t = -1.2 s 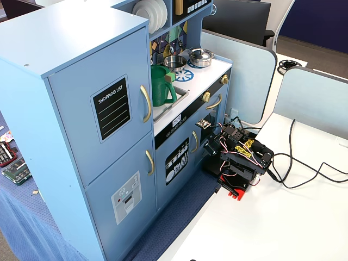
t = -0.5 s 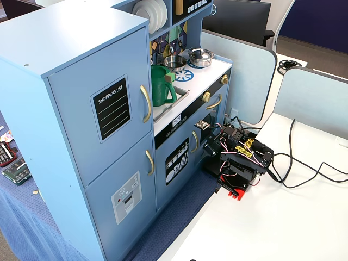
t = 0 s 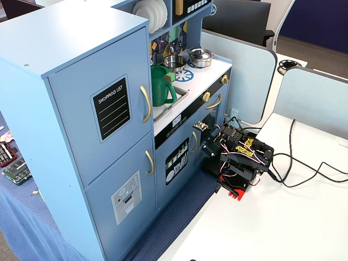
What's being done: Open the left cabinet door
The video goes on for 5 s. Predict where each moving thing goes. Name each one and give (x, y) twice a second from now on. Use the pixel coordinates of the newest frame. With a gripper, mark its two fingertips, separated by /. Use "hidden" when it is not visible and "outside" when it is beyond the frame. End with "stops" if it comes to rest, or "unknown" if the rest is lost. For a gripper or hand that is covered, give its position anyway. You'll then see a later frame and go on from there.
blue cabinet door with shopping list: (109, 104) (109, 104) (109, 104) (112, 106) (119, 111) (119, 112) (120, 112) (122, 115) (129, 127) stops
gripper: (204, 154)/(204, 154) (171, 130)/(170, 133) (159, 106)/(158, 112) (149, 104)/(149, 110) (156, 117)/(158, 125) (171, 113)/(173, 121) (176, 101)/(175, 108) (165, 108)/(165, 116) (169, 118)/(171, 126) (188, 131)/(185, 134) (203, 149)/(201, 149)

